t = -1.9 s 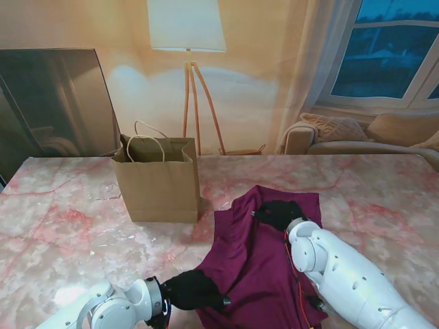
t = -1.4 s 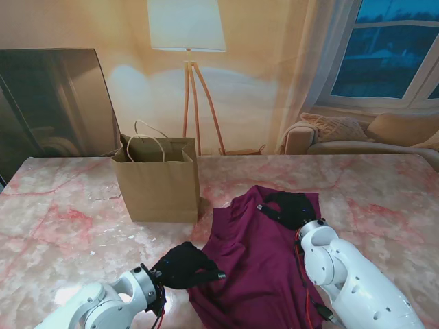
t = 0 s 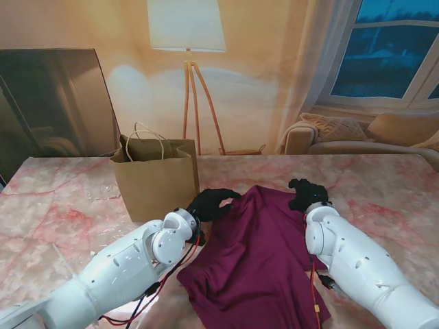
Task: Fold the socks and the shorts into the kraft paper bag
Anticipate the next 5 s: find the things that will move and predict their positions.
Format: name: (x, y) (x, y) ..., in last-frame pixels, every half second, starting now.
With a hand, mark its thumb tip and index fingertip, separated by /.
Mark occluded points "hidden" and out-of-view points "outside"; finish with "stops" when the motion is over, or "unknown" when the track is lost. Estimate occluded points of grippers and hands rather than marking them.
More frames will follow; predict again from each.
purple shorts: (254, 264) (254, 264) (254, 265) (256, 266) (257, 268) (258, 269) (258, 270) (259, 268) (266, 256) (275, 244) (276, 247)
left robot hand: (230, 206)/(241, 197) (237, 204)/(248, 193) (245, 202)/(255, 190) (241, 198)/(252, 186) (242, 199)/(254, 188) (242, 207)/(253, 196) (245, 213)/(251, 205) (244, 210)/(250, 202) (243, 189)/(249, 180) (246, 171)/(252, 162) (246, 176)/(252, 168)
right robot hand: (290, 205)/(290, 185) (297, 209)/(297, 193) (305, 212)/(303, 201) (316, 217)/(314, 207) (325, 228)/(322, 218) (327, 235)/(324, 224) (332, 234)/(329, 224) (334, 224)/(333, 214) (342, 204)/(342, 194) (355, 187)/(355, 175) (359, 200)/(358, 189)

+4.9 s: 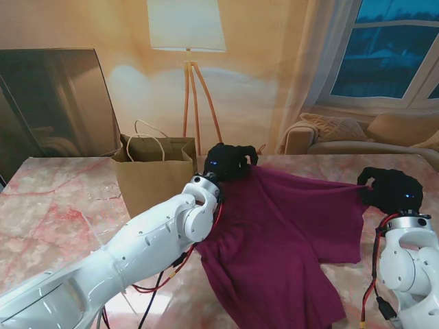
purple shorts: (276, 244) (276, 260) (272, 267) (269, 273) (265, 278) (262, 280) (261, 280) stops
left robot hand: (248, 171)/(254, 163) (238, 193)/(244, 186) (224, 208)/(231, 202) (211, 224)/(218, 218) (198, 238)/(206, 232) (191, 249)/(200, 245) (193, 265)/(197, 259) (197, 261)/(200, 256) (206, 256)/(205, 249) (211, 262)/(206, 254) (206, 268)/(200, 261)
right robot hand: (360, 194)/(359, 183) (354, 224)/(351, 215) (333, 245)/(329, 235) (311, 266)/(307, 254) (289, 286)/(284, 273) (276, 306)/(269, 294) (274, 318)/(268, 307) (278, 301)/(276, 292) (284, 284)/(285, 275) (278, 266)/(282, 256) (267, 245)/(272, 236)

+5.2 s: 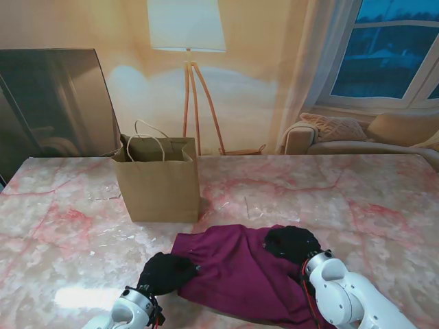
purple shorts: (254, 276) (250, 276) (250, 276) (253, 277) (253, 277) (253, 278) (247, 279) (244, 279) (250, 277) (262, 273) (263, 269)
left robot hand: (199, 268)/(191, 261) (176, 262)/(169, 257) (175, 261)/(167, 251) (186, 263)/(175, 244) (188, 262)/(177, 243) (186, 260)/(177, 245) (177, 254)/(168, 241) (180, 249)/(170, 235) (201, 246)/(190, 230) (230, 233)/(219, 217) (243, 226)/(233, 210)
right robot hand: (265, 245)/(268, 236) (266, 249)/(268, 240) (267, 253)/(269, 245) (269, 258)/(270, 250) (273, 259)/(274, 252) (278, 260)/(279, 252) (282, 270)/(279, 258) (279, 271)/(274, 258) (277, 268)/(272, 256) (274, 266)/(268, 252) (264, 261)/(259, 246)

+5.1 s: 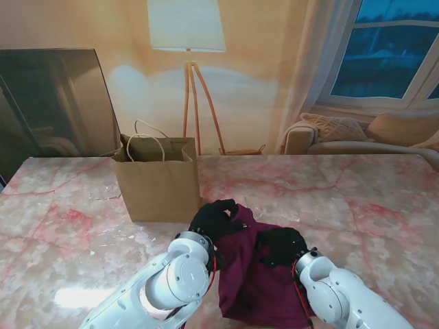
purple shorts: (263, 269) (267, 270) (271, 271) (274, 273) (276, 273) (275, 273) (274, 273) stops
left robot hand: (245, 225)/(235, 209) (254, 228)/(244, 212) (263, 230)/(254, 215) (281, 238)/(274, 223) (295, 231)/(288, 220) (285, 230)/(281, 220) (249, 238)/(250, 228) (242, 256)/(247, 243) (244, 258)/(247, 246) (241, 254)/(238, 244) (239, 238)/(238, 229)
right robot hand: (262, 260)/(258, 245) (271, 261)/(267, 246) (282, 262)/(278, 247) (288, 261)/(285, 246) (298, 254)/(296, 238) (301, 240)/(298, 228) (271, 241)/(264, 231) (253, 252)/(249, 243) (271, 268)/(269, 258) (285, 267)/(287, 257) (281, 244)/(283, 235)

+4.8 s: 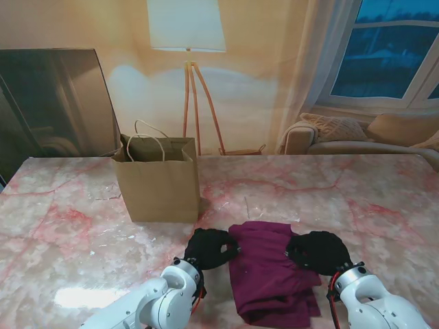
purple shorts: (272, 274) (271, 274) (271, 274) (271, 274) (272, 274) (269, 270) (258, 251) (256, 252) (255, 262) (255, 267) (255, 269)
left robot hand: (238, 251)/(236, 243) (240, 222)/(240, 210) (242, 226)/(241, 205) (243, 229)/(244, 203) (244, 229)/(245, 216) (241, 226)/(243, 216) (235, 205)/(237, 193) (236, 212)/(240, 200) (231, 234)/(236, 222) (226, 261)/(231, 250) (223, 280)/(227, 267)
right robot hand: (287, 254)/(289, 245) (274, 233)/(273, 222) (270, 235)/(265, 212) (270, 239)/(266, 213) (272, 238)/(267, 218) (270, 231)/(265, 217) (269, 216)/(266, 204) (273, 229)/(269, 217) (270, 256)/(267, 244) (267, 276)/(262, 264) (263, 290)/(259, 276)

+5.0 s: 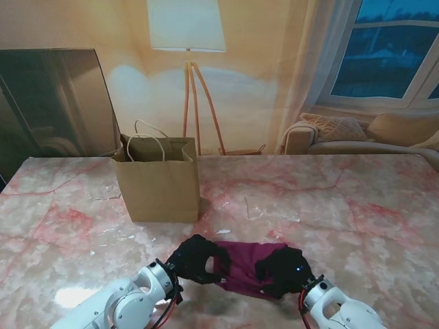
purple shorts: (255, 269) (256, 269) (255, 270) (255, 271) (254, 272) (253, 269) (250, 261) (242, 243) (229, 203) (217, 162) (175, 111)
left robot hand: (223, 280)/(227, 267) (224, 266)/(224, 255) (231, 269)/(233, 250) (239, 272)/(241, 246) (246, 275)/(250, 241) (245, 265)/(251, 244) (243, 258)/(249, 238) (234, 243)/(240, 225) (220, 209)/(224, 188) (206, 172)/(208, 146) (162, 120)/(160, 93)
right robot hand: (263, 290)/(259, 276) (261, 296)/(261, 281) (267, 292)/(267, 277) (272, 288)/(272, 274) (277, 284)/(277, 270) (276, 280)/(277, 268) (279, 276)/(280, 265) (286, 268)/(285, 258) (283, 263)/(284, 252) (277, 255)/(278, 246) (273, 247)/(273, 239)

